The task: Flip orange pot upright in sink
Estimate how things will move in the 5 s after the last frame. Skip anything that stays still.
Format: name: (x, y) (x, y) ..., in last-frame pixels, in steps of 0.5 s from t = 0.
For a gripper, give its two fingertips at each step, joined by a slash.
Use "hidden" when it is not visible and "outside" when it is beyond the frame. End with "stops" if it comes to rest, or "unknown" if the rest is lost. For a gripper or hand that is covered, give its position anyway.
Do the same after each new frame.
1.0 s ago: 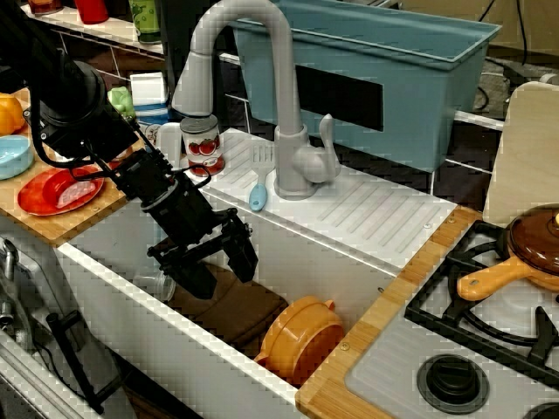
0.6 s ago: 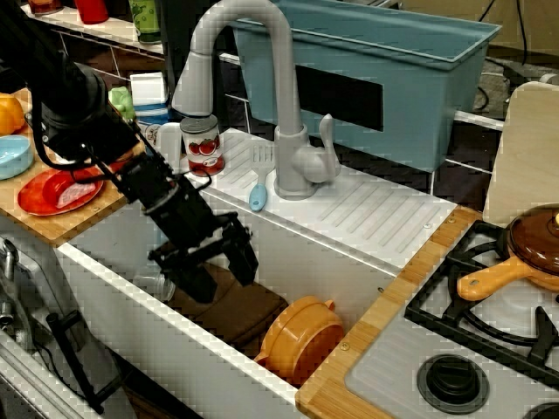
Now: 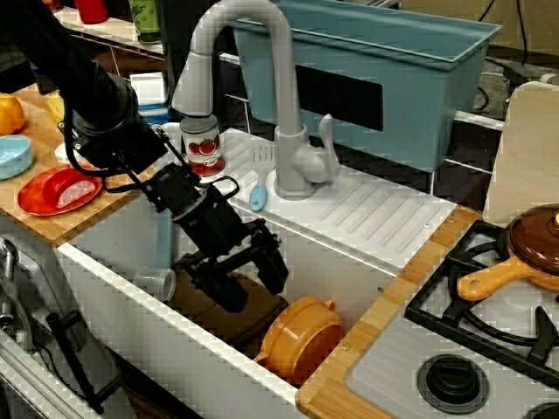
black robot gripper: (238, 308)/(278, 290) (242, 327)/(279, 308) (245, 340)/(279, 320) (248, 330)/(282, 316) (252, 317)/(287, 311) (248, 317)/(281, 314) (255, 320)/(287, 319) (270, 325)/(303, 321) (286, 319)/(319, 316) (290, 321)/(317, 321) (289, 327)/(309, 330)

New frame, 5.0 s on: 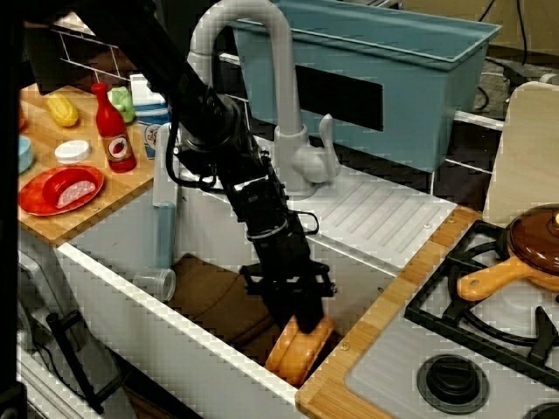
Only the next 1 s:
orange pot: (300, 349) (305, 350) (313, 348)
black robot gripper: (289, 327)/(309, 330) (302, 315)/(324, 317) (316, 299)/(352, 303)

